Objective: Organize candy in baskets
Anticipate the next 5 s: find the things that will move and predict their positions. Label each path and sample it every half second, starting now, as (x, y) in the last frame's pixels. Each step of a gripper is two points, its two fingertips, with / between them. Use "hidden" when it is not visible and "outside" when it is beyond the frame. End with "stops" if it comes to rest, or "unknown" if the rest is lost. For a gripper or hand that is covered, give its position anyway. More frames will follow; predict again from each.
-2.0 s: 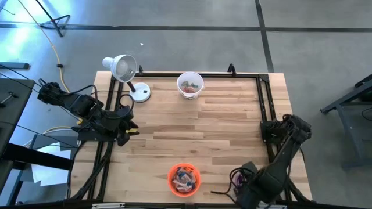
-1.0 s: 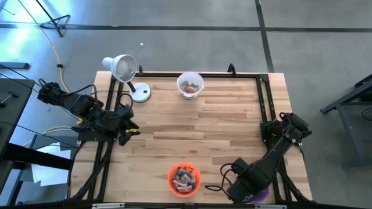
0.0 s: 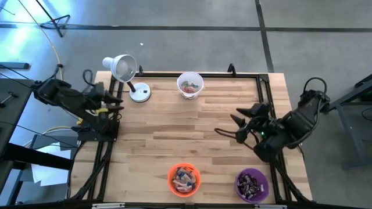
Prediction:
robot's left gripper: (125, 102)/(125, 108) (126, 110)/(126, 115) (137, 118)/(136, 123) (145, 126)/(144, 131) (148, 131)/(147, 135) (149, 133)/(149, 137) (150, 133)/(149, 137) (150, 129)/(150, 132) (150, 126)/(150, 130) stops
robot's right gripper: (231, 116)/(236, 111) (233, 107)/(239, 103) (235, 115)/(239, 112) (238, 116)/(241, 113) (238, 117)/(241, 113) (238, 116)/(241, 113) (237, 118)/(239, 116) (239, 117)/(241, 114) (239, 117)/(241, 114) (238, 126)/(239, 124) (235, 136)/(236, 133)

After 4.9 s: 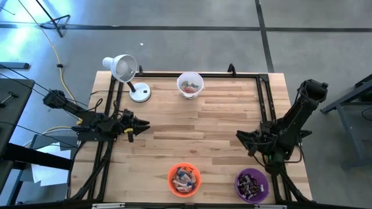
robot's right gripper: (236, 133)/(237, 131) (223, 146)/(224, 140) (214, 150)/(212, 142) (219, 149)/(215, 144) (227, 141)/(223, 137) (227, 133)/(225, 129) (225, 134)/(225, 132) (229, 136)/(230, 134) (231, 131)/(230, 128) (237, 127)/(234, 125) (236, 128)/(234, 125)

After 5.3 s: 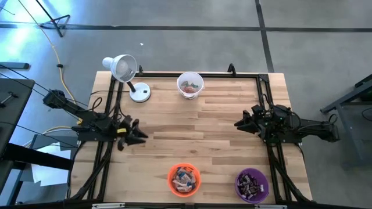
robot's left gripper: (148, 137)/(146, 141) (146, 144)/(143, 149) (143, 137)/(140, 142) (147, 114)/(147, 119) (145, 101)/(146, 105) stops

